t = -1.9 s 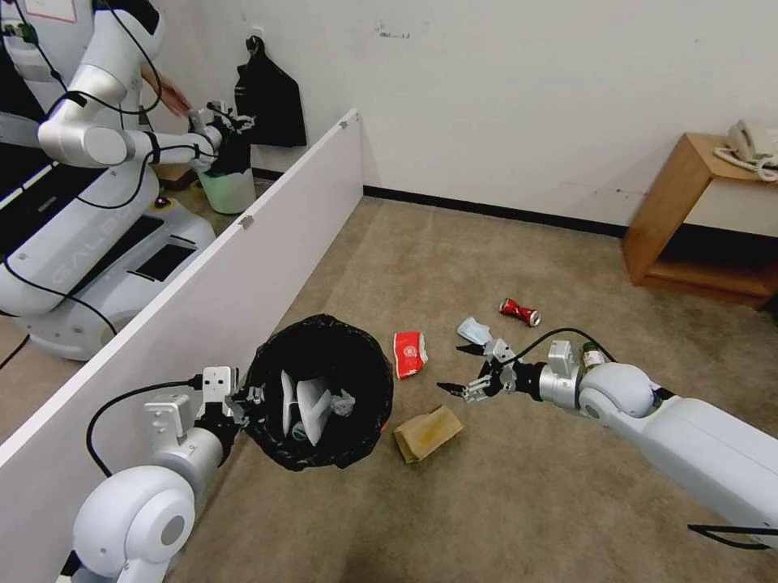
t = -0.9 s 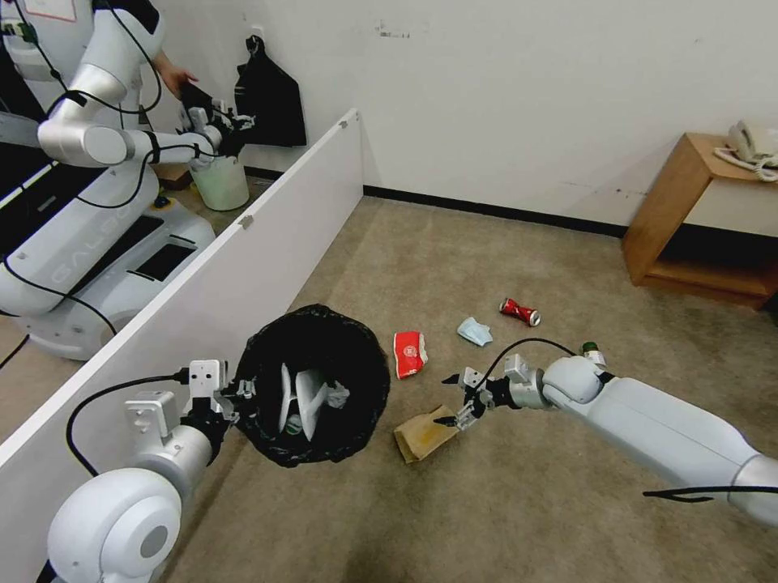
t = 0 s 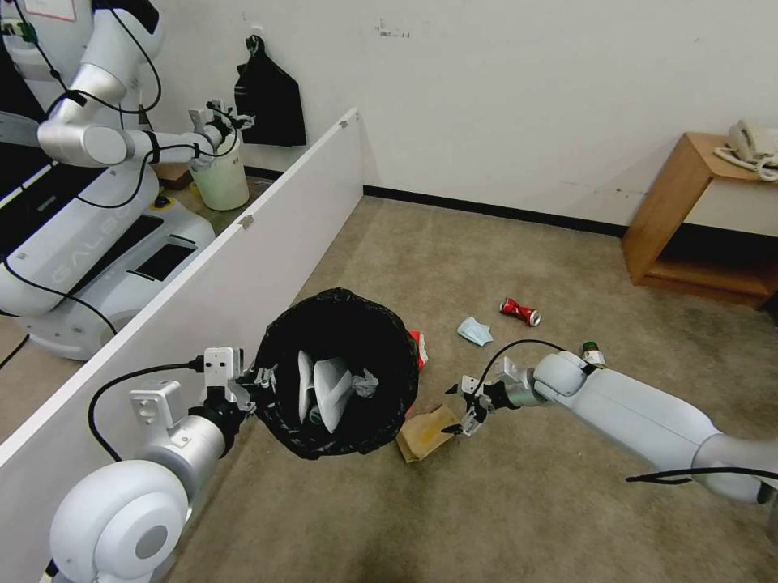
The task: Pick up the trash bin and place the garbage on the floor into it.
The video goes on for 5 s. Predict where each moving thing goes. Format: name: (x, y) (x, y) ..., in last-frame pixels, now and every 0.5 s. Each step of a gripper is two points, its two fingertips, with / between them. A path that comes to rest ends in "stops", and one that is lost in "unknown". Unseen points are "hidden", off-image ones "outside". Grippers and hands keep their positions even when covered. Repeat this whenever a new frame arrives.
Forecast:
trash bin with black liner: (337, 373) (318, 366) (308, 362) (308, 363) (313, 366) (315, 367) (314, 366) (314, 364) (313, 364) (313, 363) (320, 367)
brown paper bag: (428, 434) (428, 434) (426, 434) (425, 433) (424, 432) (422, 426) (416, 423) (415, 421) (415, 419) (416, 416) (425, 408)
robot's left gripper: (278, 357)/(278, 357) (254, 351)/(254, 351) (248, 349)/(248, 349) (250, 352)/(250, 352) (255, 355)/(256, 355) (255, 354)/(255, 354) (254, 353)/(255, 353) (255, 352)/(255, 352) (254, 351)/(254, 351) (254, 350)/(254, 350) (263, 353)/(263, 353)
robot's right gripper: (449, 392)/(445, 429) (447, 398)/(444, 436) (449, 405)/(448, 442) (447, 403)/(448, 440) (445, 398)/(447, 436) (437, 390)/(439, 428) (427, 386)/(429, 423) (427, 382)/(429, 418) (422, 390)/(422, 407) (418, 396)/(418, 396) (426, 389)/(426, 389)

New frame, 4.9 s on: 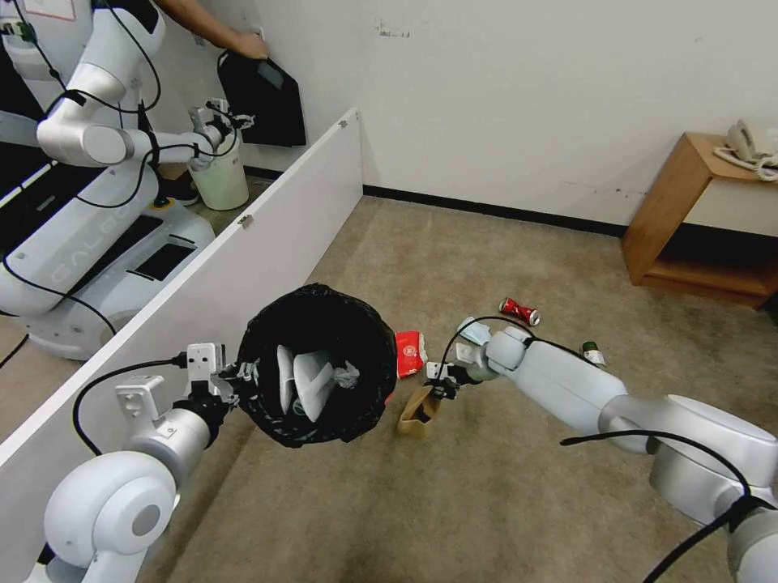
trash bin with black liner: (317, 366) (333, 372) (365, 362) (363, 365) (362, 368) (362, 372) (367, 378) (384, 379) (396, 382) (406, 385) (407, 389)
brown paper bag: (421, 412) (442, 392) (458, 363) (492, 323) (526, 283) (550, 242) (528, 201) (482, 190) (445, 246) (417, 294) (425, 311)
robot's left gripper: (261, 352)/(261, 352) (278, 357)/(279, 357) (311, 343)/(311, 343) (322, 348)/(323, 348) (303, 348)/(303, 348) (303, 353)/(303, 353) (311, 358)/(311, 358) (330, 356)/(330, 356) (347, 351)/(347, 351) (344, 356)/(345, 356) (345, 362)/(345, 362)
robot's right gripper: (423, 391)/(423, 391) (447, 371)/(447, 371) (460, 340)/(460, 340) (523, 310)/(523, 310) (554, 292)/(554, 292) (565, 216)/(564, 216) (550, 160)/(550, 160) (484, 152)/(484, 153) (432, 197)/(432, 198) (421, 247)/(421, 247) (426, 261)/(425, 261)

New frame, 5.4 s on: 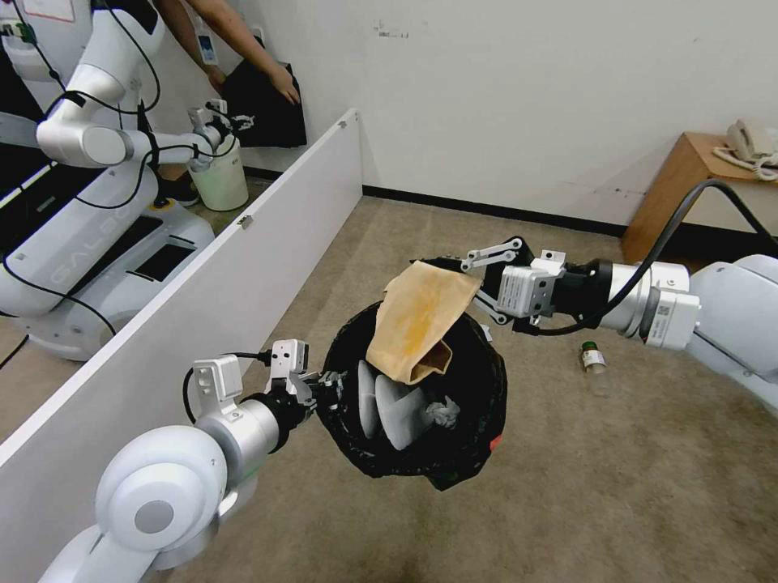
trash bin with black liner: (412, 394) (413, 390) (415, 386) (416, 383) (419, 383) (421, 385) (424, 387) (427, 389) (428, 392) (435, 392) (438, 393)
brown paper bag: (421, 321) (422, 330) (423, 340) (423, 348) (416, 352) (419, 357) (423, 362) (428, 368) (433, 374) (433, 359) (438, 372)
robot's left gripper: (350, 368)/(351, 368) (356, 369)/(356, 369) (357, 368)/(357, 368) (358, 368)/(358, 368) (361, 369)/(361, 369) (362, 369)/(363, 369) (364, 371)/(365, 371) (367, 375)/(368, 375) (368, 378)/(368, 378) (375, 381)/(376, 381) (377, 380)/(377, 380)
robot's right gripper: (419, 268)/(419, 269) (417, 282)/(417, 283) (419, 300)/(419, 300) (420, 293)/(421, 307) (421, 270)/(425, 326) (423, 269)/(431, 339) (423, 268)/(436, 339) (429, 261)/(445, 334) (434, 264)/(451, 339) (424, 253)/(446, 318) (423, 243)/(453, 303)

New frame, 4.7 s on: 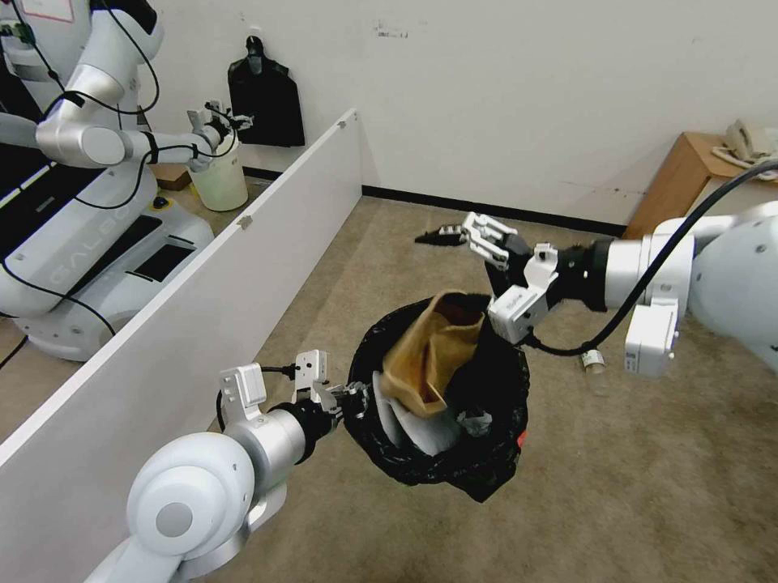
trash bin with black liner: (438, 392) (438, 394) (438, 391) (429, 394) (393, 405) (356, 416) (332, 419) (330, 424) (335, 427) (339, 423) (343, 425)
brown paper bag: (433, 353) (441, 385) (441, 385) (434, 389) (395, 397) (356, 405) (331, 408) (328, 414) (329, 415) (333, 409) (336, 410)
robot's left gripper: (376, 381)/(376, 381) (377, 380)/(377, 380) (377, 378)/(377, 378) (369, 382)/(369, 382) (342, 392)/(342, 392) (302, 406)/(302, 406) (273, 411)/(273, 411) (277, 424)/(277, 424) (276, 419)/(276, 419) (281, 414)/(282, 414) (287, 409)/(287, 409)
robot's right gripper: (423, 239)/(449, 299) (425, 248)/(456, 307) (426, 266)/(458, 325) (448, 220)/(468, 297) (478, 173)/(476, 268) (494, 176)/(468, 260) (492, 230)/(456, 288) (487, 262)/(451, 308) (476, 264)/(437, 306) (475, 261)/(437, 305) (476, 271)/(440, 317)

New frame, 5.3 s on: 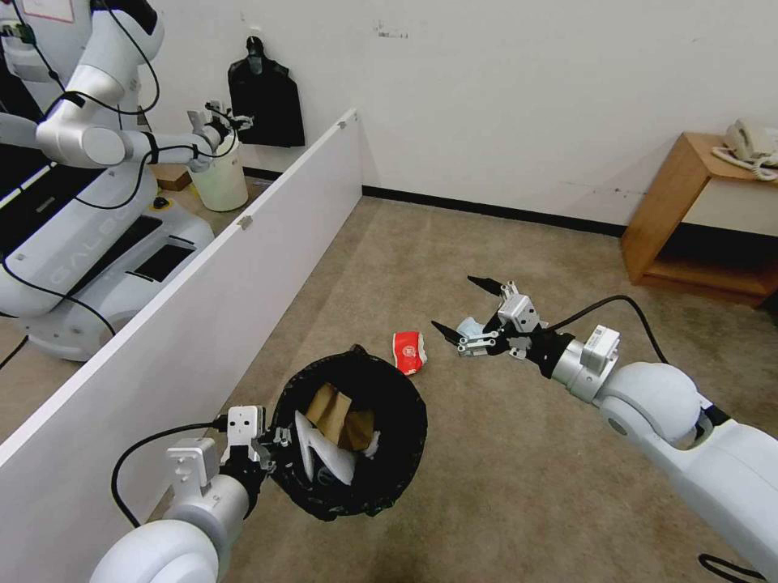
trash bin with black liner: (348, 434) (346, 429) (344, 422) (342, 416) (340, 409) (340, 409) (340, 409) (341, 409) (341, 409) (339, 406) (337, 403)
brown paper bag: (340, 418) (339, 413) (338, 407) (336, 402) (334, 396) (334, 396) (334, 396) (334, 395) (334, 394) (332, 392) (330, 389)
robot's left gripper: (290, 417)/(291, 417) (292, 411)/(292, 411) (295, 402)/(295, 402) (290, 398)/(291, 398) (285, 395)/(285, 395) (285, 396)/(286, 396) (284, 397)/(285, 397) (285, 397)/(286, 397) (286, 395)/(287, 395) (286, 393)/(286, 393) (280, 388)/(280, 388)
robot's right gripper: (472, 279)/(435, 323) (476, 272)/(440, 316) (477, 272)/(441, 315) (472, 268)/(437, 310) (464, 275)/(431, 318) (461, 274)/(428, 317) (455, 279)/(424, 325) (454, 278)/(424, 323) (455, 276)/(424, 322) stops

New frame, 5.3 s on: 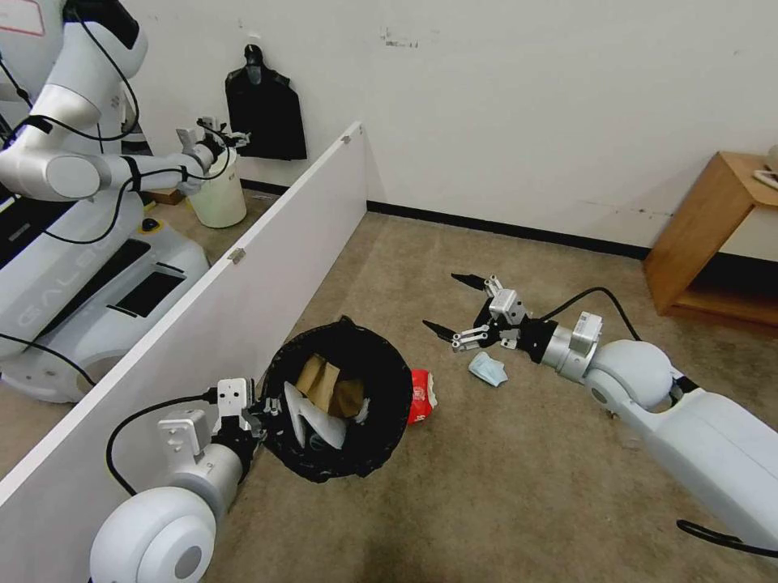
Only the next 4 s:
robot's right gripper: (455, 277)/(426, 322) (450, 279)/(424, 325) (450, 279)/(423, 326) (454, 275)/(427, 322) (462, 287)/(437, 329) (463, 311)/(439, 345) (452, 333)/(427, 361) (444, 350)/(419, 374) (456, 361)/(431, 385)

